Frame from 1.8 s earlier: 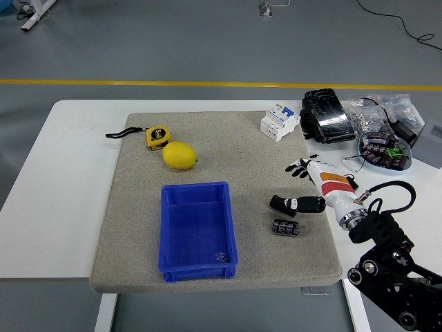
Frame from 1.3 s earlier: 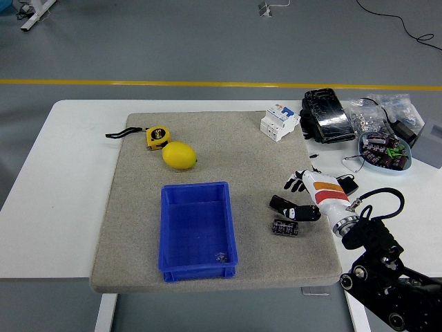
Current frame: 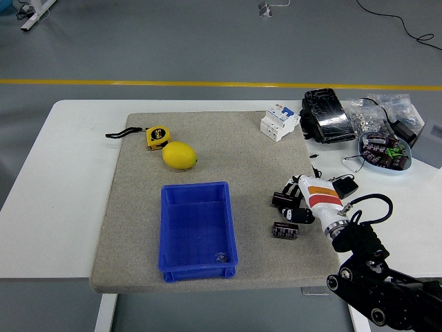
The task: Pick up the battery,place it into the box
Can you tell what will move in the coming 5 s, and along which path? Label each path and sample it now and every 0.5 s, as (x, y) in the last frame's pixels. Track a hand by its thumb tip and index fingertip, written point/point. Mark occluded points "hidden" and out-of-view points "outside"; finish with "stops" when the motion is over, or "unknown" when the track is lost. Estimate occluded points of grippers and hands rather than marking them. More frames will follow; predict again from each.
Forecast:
black cylindrical battery: (286, 201) (286, 201) (281, 187) (242, 155) (195, 190) (186, 218) (185, 234) (185, 239) (183, 226) (186, 246) (184, 223)
white and black robot hand: (279, 209)/(282, 194) (280, 208)/(282, 194) (274, 194)/(276, 180) (235, 164)/(236, 147) (192, 196)/(184, 172) (189, 207)/(177, 160) (212, 205)/(204, 147) (253, 219)/(248, 177) (275, 240)/(273, 205) (280, 241)/(282, 221) (280, 235)/(279, 219)

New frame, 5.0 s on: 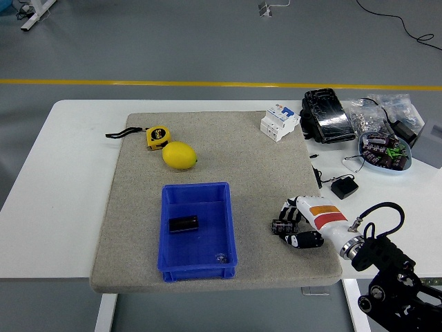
black cylindrical battery: (184, 223) (185, 233) (185, 235) (184, 238) (190, 255) stops
black cylindrical battery: (285, 227) (276, 200) (246, 184) (208, 202) (205, 223) (203, 229) stops
white and black robot hand: (280, 235)/(279, 219) (272, 210)/(271, 192) (242, 194)/(240, 176) (203, 206)/(196, 180) (198, 209)/(187, 157) (240, 164)/(237, 116) (311, 129)/(306, 103) (379, 130)/(358, 127) (390, 136)/(369, 135) (397, 127)/(377, 127) (397, 126)/(376, 125)

